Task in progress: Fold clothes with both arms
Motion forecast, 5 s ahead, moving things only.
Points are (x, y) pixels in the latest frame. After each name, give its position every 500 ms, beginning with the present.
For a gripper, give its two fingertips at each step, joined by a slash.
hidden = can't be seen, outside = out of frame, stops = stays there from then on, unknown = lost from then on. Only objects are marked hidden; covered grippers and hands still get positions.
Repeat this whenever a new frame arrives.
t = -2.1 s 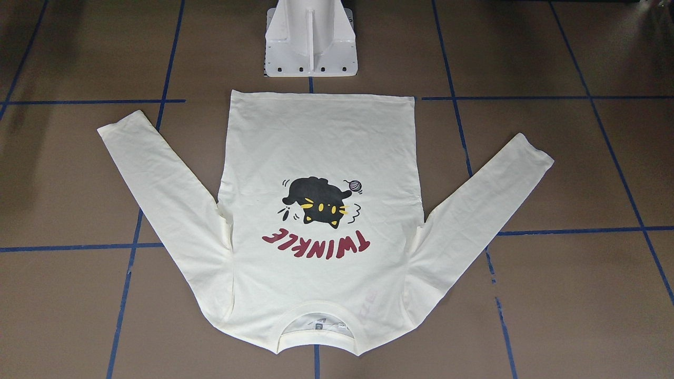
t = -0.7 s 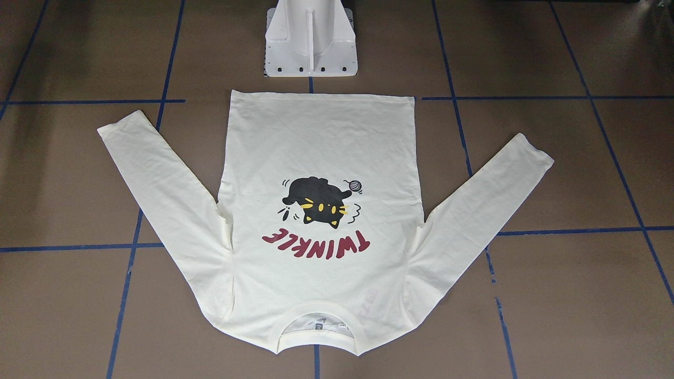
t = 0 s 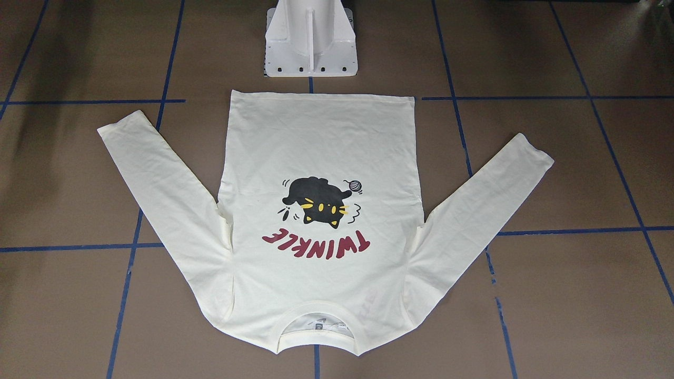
white long-sleeve cat shirt: (320, 220) (320, 220) (320, 220) (320, 220) (320, 220) (320, 220) (320, 220) (320, 220) (321, 221) (327, 222) (333, 223)
robot's right gripper: outside (45, 149)/(13, 153) (81, 136)/(57, 137) (100, 134)/(79, 134) (114, 130)/(94, 130) (115, 132)/(96, 131) (114, 133)/(100, 132) (111, 133)/(110, 132) (133, 151)/(132, 151) (197, 191)/(196, 191) (287, 225)/(287, 225)

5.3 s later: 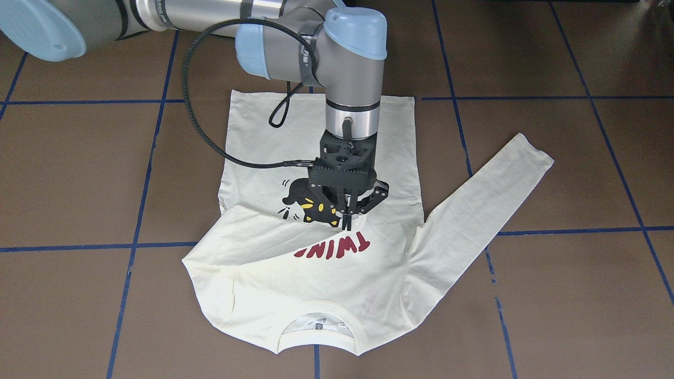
robot's left gripper: outside outside outside outside (646, 176)/(602, 149) (574, 174)/(537, 154) (554, 160)/(522, 142) (543, 149)/(514, 131) (536, 148)/(512, 133) (527, 148)/(527, 148) (530, 160)/(530, 159)
robot's right gripper: (345, 227)/(344, 227) (405, 218)/(405, 218) (436, 220)/(405, 214) (419, 238)/(367, 226) (298, 252)/(243, 245) (138, 215)/(81, 222) (47, 149)/outside (10, 120)/outside (8, 117)/outside stops

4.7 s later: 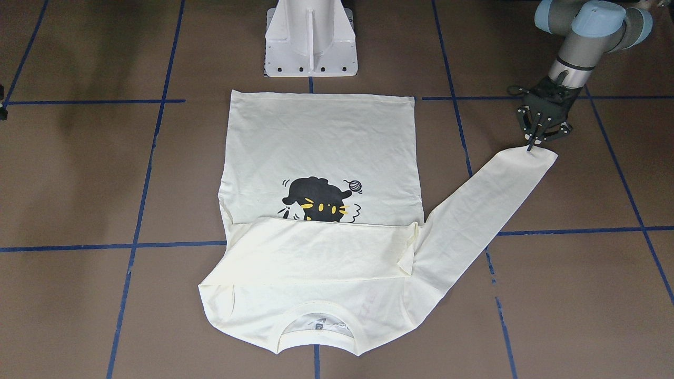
white long-sleeve cat shirt: (339, 224) (333, 225) (327, 226) (322, 226) stops
robot's left gripper: (528, 150)/(527, 150) (524, 180)/(523, 180) (466, 212)/(465, 212) (345, 241)/(344, 240) (275, 215)/(274, 215) (260, 213)/(243, 207) (268, 213)/(228, 194) (356, 241)/(314, 218) (481, 277)/(432, 251) (563, 287)/(511, 254) (573, 283)/(521, 251)
robot's right gripper: (6, 118)/outside (2, 120)/outside outside outside outside outside (1, 146)/outside (63, 174)/(9, 187) (182, 208)/(133, 214) (264, 238)/(223, 236) (300, 241)/(271, 235)

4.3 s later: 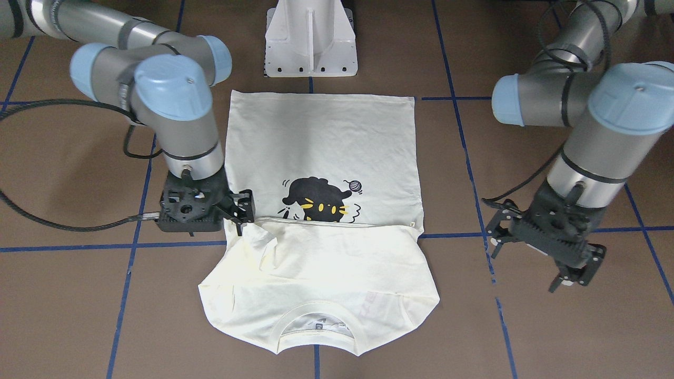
robot's left gripper: (545, 288)/(493, 257) (572, 284)/(520, 252) (573, 282)/(521, 252) (571, 281)/(520, 252) (567, 280)/(515, 251) (568, 277)/(516, 249) (558, 261)/(508, 235) (499, 199)/(457, 182) (454, 146)/(418, 136) (418, 114)/(393, 111) (415, 105)/(400, 104)
robot's right gripper: (240, 231)/(195, 232) (296, 241)/(264, 236) (294, 242)/(268, 238) (265, 247)/(261, 247) (226, 257)/(226, 257) (216, 265)/(211, 265) (254, 248)/(217, 254) (258, 177)/(218, 178) (260, 105)/(228, 104) (248, 84)/(221, 84) (243, 82)/(216, 81)

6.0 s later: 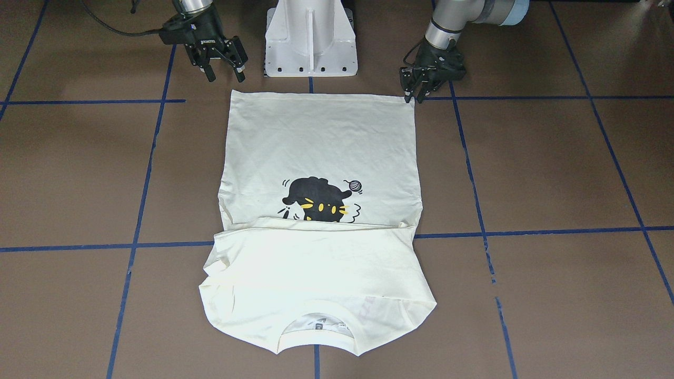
robot's left gripper: (418, 102)/(406, 102) (416, 102)/(405, 102) (413, 102)/(408, 102) (410, 101)/(409, 101) (406, 97)/(406, 97) (406, 97)/(405, 97) (406, 97)/(406, 97) (406, 97)/(405, 97) (406, 97)/(405, 97) (406, 96)/(405, 96) (401, 64)/(400, 64)
robot's right gripper: (242, 82)/(215, 82) (242, 82)/(215, 82) (241, 82)/(214, 82) (241, 83)/(214, 83) (236, 93)/(219, 91) (241, 97)/(225, 95) (238, 98)/(226, 96) (236, 98)/(228, 96) (237, 97)/(229, 95) (235, 95)/(234, 95) (226, 79)/(226, 79)

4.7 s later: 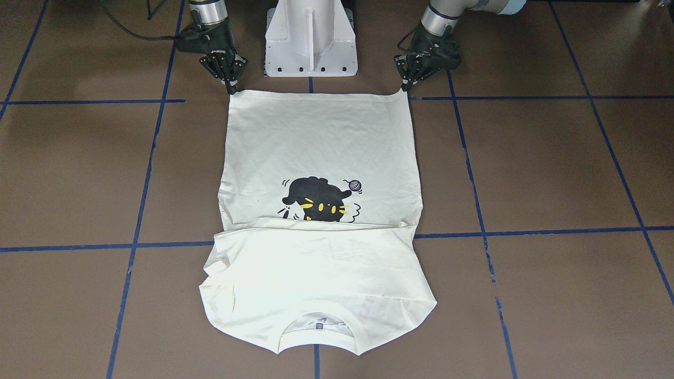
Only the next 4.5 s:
white long-sleeve cat shirt: (318, 223) (317, 202) (315, 180) (314, 167) (317, 188) (320, 208) (321, 214) stops
robot's left gripper: (404, 89)/(403, 89) (397, 32)/(396, 32) (395, 11)/(394, 11) (407, 74)/(407, 74) (433, 150)/(432, 150) (433, 213)/(433, 213) (433, 224)/(433, 224) (427, 221)/(427, 221) (429, 216)/(422, 215) (448, 185)/(412, 174)
robot's right gripper: (233, 93)/(233, 93) (214, 49)/(214, 49) (199, 27)/(199, 27) (203, 81)/(203, 81) (201, 160)/(201, 160) (213, 223)/(213, 223) (220, 241)/(220, 241) (217, 243)/(217, 243) (214, 247)/(203, 244) (204, 239)/(166, 234)

